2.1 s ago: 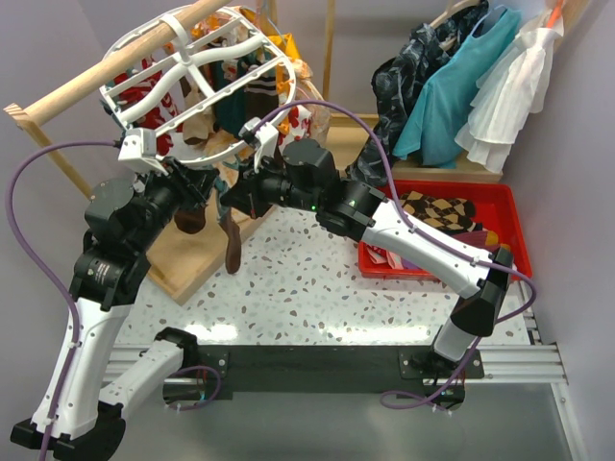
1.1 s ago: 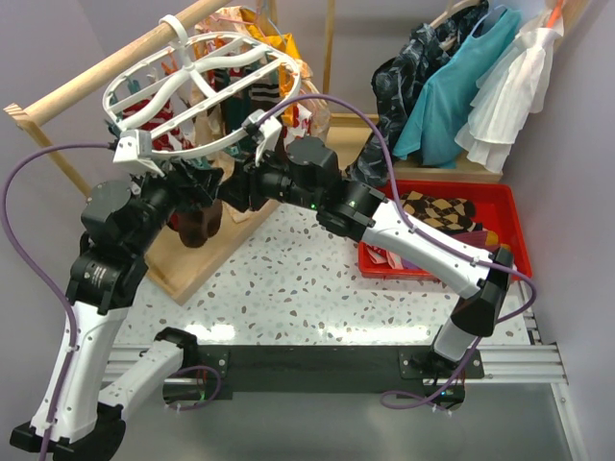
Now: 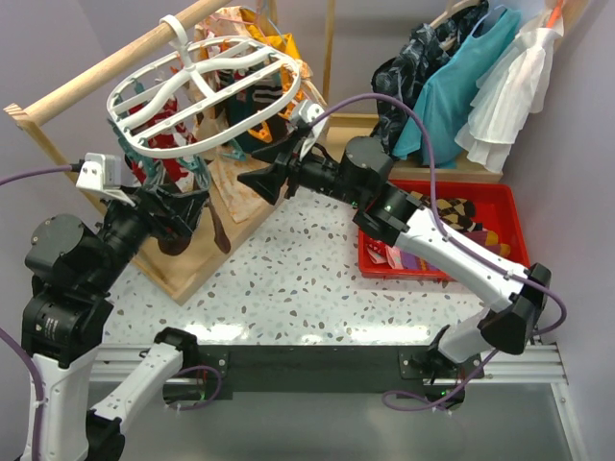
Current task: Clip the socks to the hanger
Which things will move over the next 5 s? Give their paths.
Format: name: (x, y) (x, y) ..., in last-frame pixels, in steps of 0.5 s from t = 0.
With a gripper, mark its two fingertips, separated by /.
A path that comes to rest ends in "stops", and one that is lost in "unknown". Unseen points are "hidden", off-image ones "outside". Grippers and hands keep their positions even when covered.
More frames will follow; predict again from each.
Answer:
white round clip hanger: (205, 96) (205, 95) (205, 95) (205, 95) (198, 98) (181, 107) (180, 106) (180, 103) (183, 99) (190, 95) (190, 94)
brown sock with striped cuff: (213, 208) (222, 209) (223, 200) (223, 201) (213, 212) (176, 234) (193, 231) (181, 232) (188, 233) (187, 228) (183, 229)
teal clothes clip: (234, 152) (231, 149) (231, 147) (231, 146) (224, 160) (202, 182) stops
orange clothes clip: (260, 133) (264, 125) (263, 122) (262, 123) (249, 144) (222, 171) (217, 172) (217, 171) (219, 171) stops
robot's left gripper: (172, 186)/(205, 191) (170, 182)/(202, 189) (174, 182)/(205, 189) (176, 182)/(207, 189) (176, 182)/(206, 188) (173, 186)/(200, 186) (183, 185)/(205, 181) (194, 179)/(203, 177) (194, 170)/(201, 169) stops
robot's right gripper: (238, 176)/(251, 155) (226, 166)/(239, 145) (221, 159)/(231, 139) (222, 155)/(224, 149) (213, 176)/(215, 172) (193, 194)/(195, 189) (190, 194)/(192, 190) (191, 192)/(194, 188) (202, 229)/(215, 206) (326, 205)/(353, 188) (396, 210)/(415, 207)

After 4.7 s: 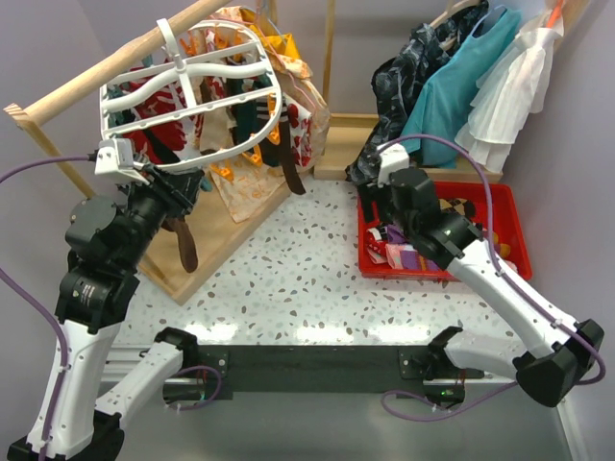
brown sock with striped cuff: (181, 229) (184, 229) (187, 229) (191, 229) (191, 229) (192, 229) (190, 228) (195, 227) (195, 223) (197, 228) (197, 227)
maroon and purple sock: (452, 239) (452, 239) (452, 239) (452, 239) (435, 228) (361, 218) (263, 240) (261, 235) (252, 225) (247, 223) (251, 221)
robot's right gripper: (363, 199)/(393, 189) (393, 219)/(407, 217) (388, 238)/(400, 237) (392, 232)/(403, 231) (405, 228)/(405, 228) (361, 178)/(361, 178) (268, 215)/(268, 215) (247, 208)/(247, 208) (235, 199)/(235, 199) (231, 194)/(231, 194) (230, 190)/(230, 190)

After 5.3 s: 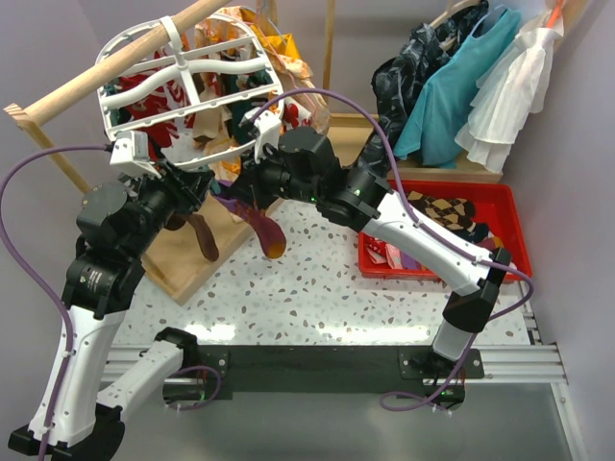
maroon and purple sock: (254, 218) (234, 228) (249, 223) (240, 218) (244, 223) (234, 219) (217, 217) (237, 217) (221, 206) (232, 220) (219, 211)
teal clothes clip: (213, 185) (212, 185) (212, 185) (212, 186) (212, 186) (208, 181) (199, 169) (201, 171) (200, 168) (200, 170) (193, 169)
orange clothes clip: (232, 166) (231, 165) (231, 166) (231, 167) (230, 167) (230, 162) (232, 155) (232, 157) (238, 151) (236, 153) (233, 152)
robot's left gripper: (203, 172)/(211, 171) (201, 170)/(209, 170) (201, 172)/(209, 172) (201, 173)/(209, 173) (202, 173)/(210, 173) (198, 173)/(212, 173) (187, 175)/(212, 174) (182, 183)/(209, 185) (183, 204)/(213, 211) (182, 208)/(214, 215) (182, 197)/(213, 203)
robot's right gripper: (230, 190)/(230, 190) (232, 195)/(232, 195) (233, 194)/(233, 194) (230, 190)/(230, 190) (225, 189)/(225, 189) (220, 188)/(220, 188) (233, 198)/(244, 189) (249, 185)/(268, 167) (241, 171)/(256, 147) (228, 170)/(238, 151) (227, 163)/(229, 160)

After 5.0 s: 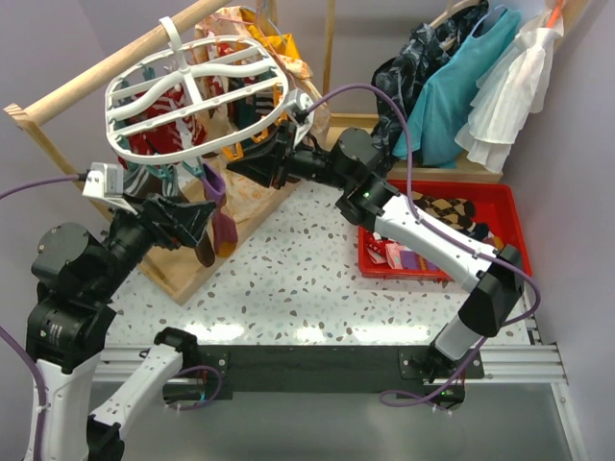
white round clip hanger: (196, 99) (182, 104) (173, 110) (168, 111) (171, 105) (174, 102) (171, 98) stops
brown sock with striped cuff: (194, 221) (177, 235) (171, 236) (166, 240) (165, 242) (164, 234) (168, 233) (168, 230) (164, 235) (168, 229) (165, 235)
maroon and purple sock: (219, 211) (218, 235) (200, 242) (186, 258) (199, 234) (186, 254) (195, 240) (191, 243) (196, 232) (190, 246) (196, 232)
orange clothes clip: (233, 152) (214, 175) (206, 183) (201, 185) (204, 183) (211, 180) (211, 191) stops
robot's left gripper: (182, 197)/(213, 202) (185, 179)/(214, 179) (159, 189)/(190, 185) (178, 192)/(204, 191) (190, 189)/(210, 186) (198, 182)/(208, 180) stops
robot's right gripper: (227, 163)/(229, 160) (209, 188)/(211, 184) (203, 194)/(205, 189) (198, 199)/(201, 194) (196, 201)/(199, 196) (196, 197)/(199, 193) (232, 236)/(246, 214) (365, 208)/(388, 200) (400, 248)/(418, 247) (404, 262)/(412, 263) (405, 238)/(405, 238)

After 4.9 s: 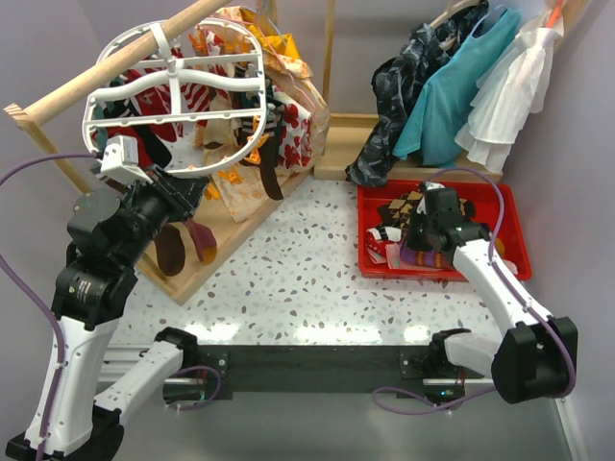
maroon and purple sock: (197, 230) (190, 247) (198, 233) (192, 245) (198, 236) (200, 235) (200, 236) (204, 241) (200, 241) (199, 243) (206, 238)
maroon and purple sock: (450, 255) (437, 252) (437, 251) (435, 250) (420, 235) (377, 225) (313, 225) (246, 235) (251, 235) (248, 230) (246, 226)
orange clothes clip: (210, 190) (211, 190) (212, 190) (213, 190) (213, 190) (217, 189) (220, 187) stops
robot's left gripper: (200, 179)/(204, 178) (201, 178)/(205, 178) (202, 178)/(206, 177) (203, 178)/(207, 177) (203, 178)/(207, 177) (206, 177)/(210, 177) (213, 173)/(217, 173) stops
robot's right gripper: (406, 242)/(406, 242) (405, 236)/(405, 236) (404, 243)/(412, 245) (397, 240)/(404, 242) (398, 223)/(398, 223) (370, 191)/(370, 191) (297, 200)/(297, 200) (243, 214)/(243, 214) (231, 206)/(231, 206) (230, 202)/(230, 202) (229, 197)/(229, 197)

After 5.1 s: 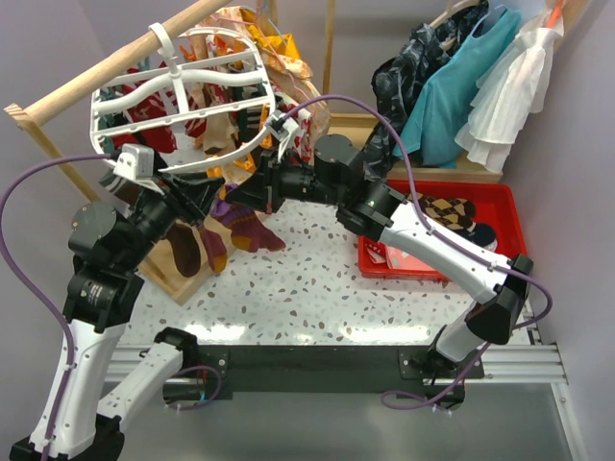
white round clip hanger: (183, 99) (182, 100) (174, 104) (176, 104) (179, 103) (179, 104) (169, 108) (166, 112) (169, 111) (171, 108) (173, 107)
brown sock with striped cuff: (178, 234) (182, 232) (159, 231) (167, 228) (168, 230) (181, 234) (167, 238) (165, 246) (161, 239) (158, 237) (157, 235)
maroon and purple sock: (209, 236) (209, 234) (190, 243) (195, 233) (198, 233) (209, 238) (196, 245) (193, 254) (192, 245) stops
maroon and purple sock: (245, 225) (235, 225) (214, 215) (217, 219) (222, 213) (231, 212) (220, 220) (203, 229) (212, 227) stops
teal clothes clip: hidden hidden (154, 180) (157, 182) (163, 182) (168, 178) hidden hidden hidden hidden hidden
orange clothes clip: (218, 182) (204, 177) (190, 179) (194, 179) (200, 177) (202, 178) hidden hidden hidden hidden hidden
robot's left gripper: (212, 174)/(222, 178) (199, 175)/(229, 185) (177, 183)/(210, 188) (165, 194)/(198, 197) (170, 194)/(202, 198) (190, 182)/(218, 186) (178, 182)/(205, 181) (164, 189)/(191, 192) (191, 191)/(214, 194) (195, 191)/(215, 189) (201, 181)/(215, 178)
robot's right gripper: (228, 196)/(228, 196) (222, 197)/(229, 190) (245, 198)/(261, 178) (226, 191)/(238, 166) (231, 165)/(238, 149) (228, 170)/(229, 166) (211, 189)/(213, 184) (211, 192)/(214, 187) (208, 195)/(211, 190) (206, 198)/(209, 193) (202, 195)/(204, 191)

